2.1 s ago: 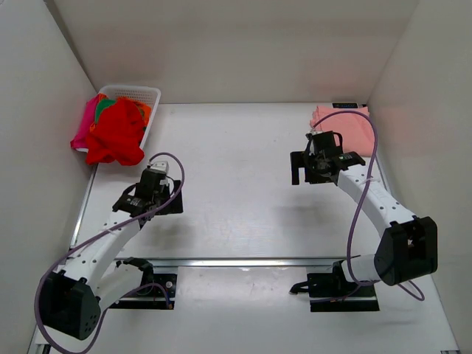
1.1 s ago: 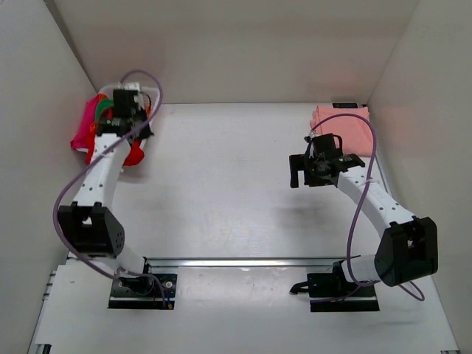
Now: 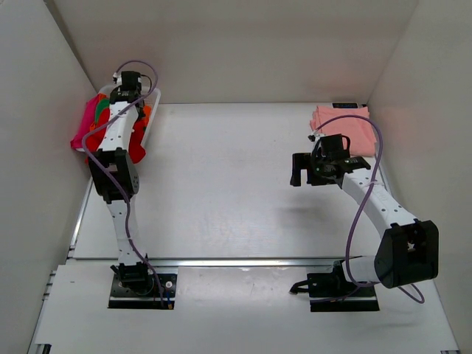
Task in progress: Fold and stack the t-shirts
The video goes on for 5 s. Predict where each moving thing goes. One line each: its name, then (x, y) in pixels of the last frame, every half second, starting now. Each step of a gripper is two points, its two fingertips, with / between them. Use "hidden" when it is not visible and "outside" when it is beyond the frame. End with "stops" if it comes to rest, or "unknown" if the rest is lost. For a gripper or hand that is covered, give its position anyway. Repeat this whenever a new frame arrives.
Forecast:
red t-shirt: (117, 133) (175, 109) (239, 171) (236, 206) (236, 206) (238, 206) (237, 205) (240, 200) (256, 186) (328, 193) (323, 193)
robot's left gripper: (128, 120)/(128, 120) (150, 40)/(150, 40) (185, 139)/(185, 139) (187, 168)/(198, 165) (214, 212)/(225, 209) (213, 215)/(215, 215) (181, 178)/(181, 178) (169, 170)/(169, 170) (127, 95)/(127, 95) (178, 117)/(180, 117) (252, 201)/(266, 200)
robot's right gripper: (292, 182)/(315, 181) (298, 186)/(322, 187) (309, 180)/(333, 182) (297, 195)/(320, 195) (286, 199)/(304, 198) (288, 205)/(288, 205) (306, 192)/(306, 192) (314, 188)/(314, 188) (343, 132)/(343, 132) (332, 128)/(332, 128) (321, 138)/(321, 138)

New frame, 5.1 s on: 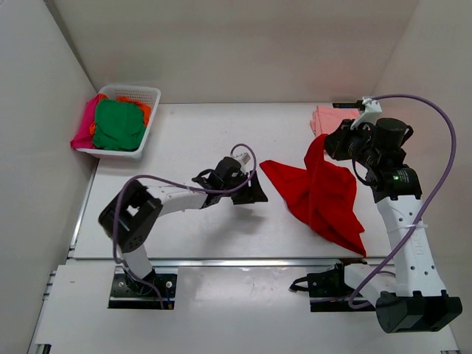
red t-shirt: (322, 193) (324, 193) (283, 170) (238, 127) (255, 136) (279, 128) (268, 144) (250, 161) stops
robot's left gripper: (256, 201)/(270, 199) (289, 200)/(295, 199) (215, 104)/(215, 104) (145, 54)/(145, 54) (184, 46)/(184, 46) (221, 54)/(221, 54) (198, 85)/(203, 76) (176, 83)/(184, 69) (191, 186)/(207, 180) (198, 198)/(211, 190) (206, 184)/(218, 177)
robot's right gripper: (321, 139)/(321, 139) (326, 139)/(326, 139) (345, 126)/(345, 126) (366, 101)/(366, 101) (357, 92)/(357, 92) (402, 65)/(402, 65) (263, 174)/(263, 174) (195, 233)/(203, 227) (249, 177)/(261, 174) (235, 209)/(236, 208) (231, 228)/(231, 228)

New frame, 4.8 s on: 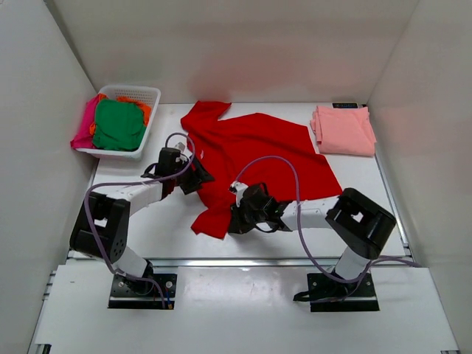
robot's left gripper: (202, 186)/(214, 178) (204, 185)/(217, 178) (202, 185)/(215, 179) (185, 173)/(199, 167) (190, 127)/(204, 122) (179, 176)/(197, 172) (202, 202)/(217, 198) (189, 186)/(206, 182) (166, 207)/(187, 202) (165, 214)/(186, 208) (176, 208)/(186, 206)
robot's right gripper: (228, 230)/(228, 230) (239, 220)/(239, 220) (219, 233)/(219, 233) (251, 237)/(251, 237) (227, 227)/(227, 227) (245, 208)/(247, 207) (282, 204)/(285, 203) (314, 192)/(327, 196) stops

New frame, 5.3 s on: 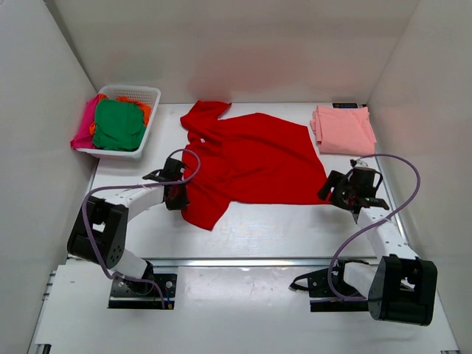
red t-shirt: (246, 162) (246, 162) (246, 162) (246, 161) (238, 140) (223, 136) (233, 157) (238, 104) (234, 114) (233, 165) (233, 179)
robot's left gripper: (185, 207)/(185, 207) (182, 203)/(182, 203) (181, 201)/(181, 201) (181, 200)/(181, 200) (159, 101)/(159, 101) (78, 60)/(78, 60) (154, 52)/(154, 52) (136, 41)/(136, 41) (158, 122)/(158, 122) (184, 230)/(184, 230) (181, 218)/(181, 218)
robot's right gripper: (320, 193)/(334, 199) (322, 196)/(337, 203) (323, 193)/(330, 196) (320, 193)/(320, 193) (335, 122)/(335, 122) (368, 89)/(368, 89) (326, 85)/(326, 85) (342, 58)/(342, 58) (325, 122)/(325, 122) (307, 209)/(307, 209) (316, 219)/(316, 219)

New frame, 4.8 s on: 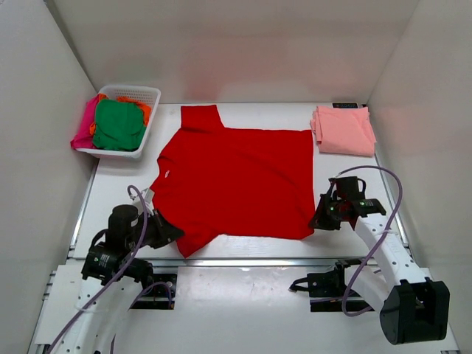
red t-shirt: (232, 181) (234, 177) (235, 169) (235, 167) (235, 165) (235, 164) (235, 164) (235, 164) (235, 164) (238, 169) (240, 183)
robot's left gripper: (182, 234)/(182, 234) (177, 199)/(177, 199) (169, 172)/(169, 172) (171, 162)/(171, 162) (170, 156)/(170, 156) (172, 147)/(172, 147) (163, 149)/(173, 143) (169, 165)/(184, 157) (170, 193)/(184, 187) (172, 207)/(184, 203) (176, 235)/(184, 232)
robot's right gripper: (310, 224)/(310, 224) (316, 210)/(316, 210) (318, 196)/(318, 196) (316, 190)/(316, 190) (314, 187)/(314, 187) (312, 180)/(316, 181) (313, 174)/(320, 177) (309, 178)/(320, 182) (285, 183)/(294, 185) (283, 197)/(292, 199) (293, 219)/(302, 222)

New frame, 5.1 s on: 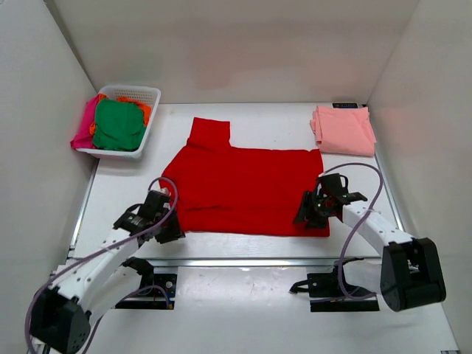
red t-shirt: (240, 187) (240, 187) (240, 187) (240, 187) (240, 187) (240, 187) (240, 187) (240, 190) (240, 201) (240, 204) (240, 205)
robot's left gripper: (176, 237)/(184, 234) (182, 152)/(199, 145) (180, 112)/(195, 105) (191, 126)/(207, 120) (207, 126)/(207, 126) (206, 132)/(206, 132) (201, 125)/(201, 125) (184, 135)/(184, 135) (178, 178)/(178, 178) (173, 195)/(173, 195) (173, 208)/(173, 208)
robot's right gripper: (295, 222)/(303, 224) (296, 177)/(307, 181) (308, 163)/(321, 169) (309, 159)/(322, 165) (314, 159)/(327, 165) (312, 150)/(321, 154) (310, 151)/(310, 151) (312, 154)/(312, 154) (315, 168)/(315, 168) (315, 183)/(315, 183) (313, 191)/(313, 191)

